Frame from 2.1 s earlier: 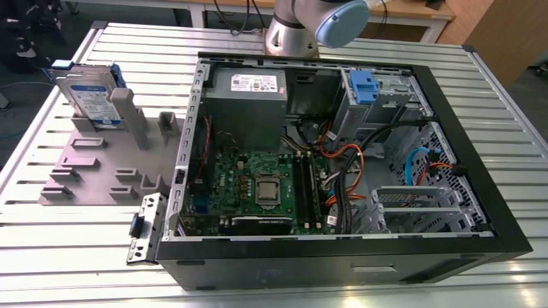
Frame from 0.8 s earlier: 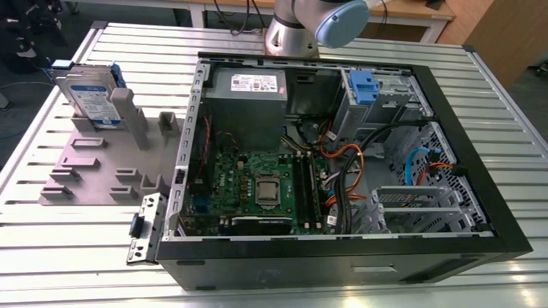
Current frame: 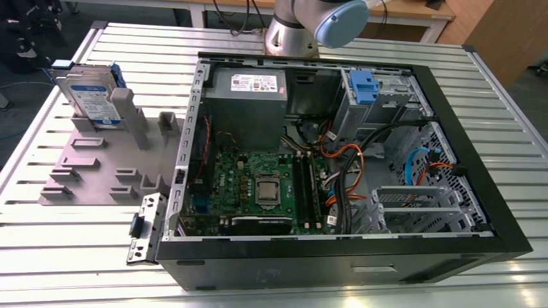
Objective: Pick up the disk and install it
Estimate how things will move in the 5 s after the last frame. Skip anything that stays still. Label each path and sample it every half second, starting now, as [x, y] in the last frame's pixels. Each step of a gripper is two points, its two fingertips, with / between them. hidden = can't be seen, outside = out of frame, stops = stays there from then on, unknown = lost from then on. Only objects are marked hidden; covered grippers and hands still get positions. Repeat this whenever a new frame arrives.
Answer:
gripper: [62, 48]/[46, 67] [64, 48]/[48, 66] [67, 51]/[51, 70] [68, 55]/[53, 73] [70, 57]/[56, 76] [70, 58]/[56, 77] [71, 58]/[56, 77] [71, 59]/[57, 78] [72, 61]/[58, 80] [73, 64]/[60, 82] [74, 65]/[61, 84]

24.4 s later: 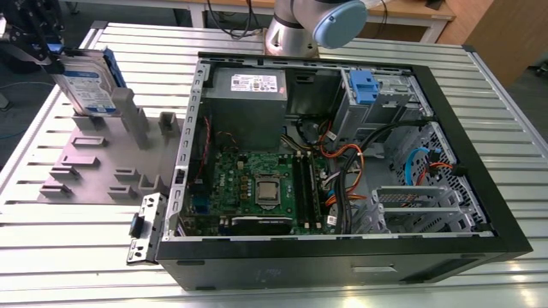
hard disk in blue caddy: [86, 82] [86, 81] [86, 80] [85, 79] [85, 79] [84, 78] [84, 77] [83, 75] [82, 74] stops
gripper: [65, 62]/[58, 73] [64, 60]/[57, 70] [63, 58]/[56, 69] [62, 58]/[55, 68] [62, 58]/[55, 68] [62, 57]/[55, 68] [62, 57]/[55, 67] [60, 55]/[53, 65] [59, 53]/[52, 63] stops

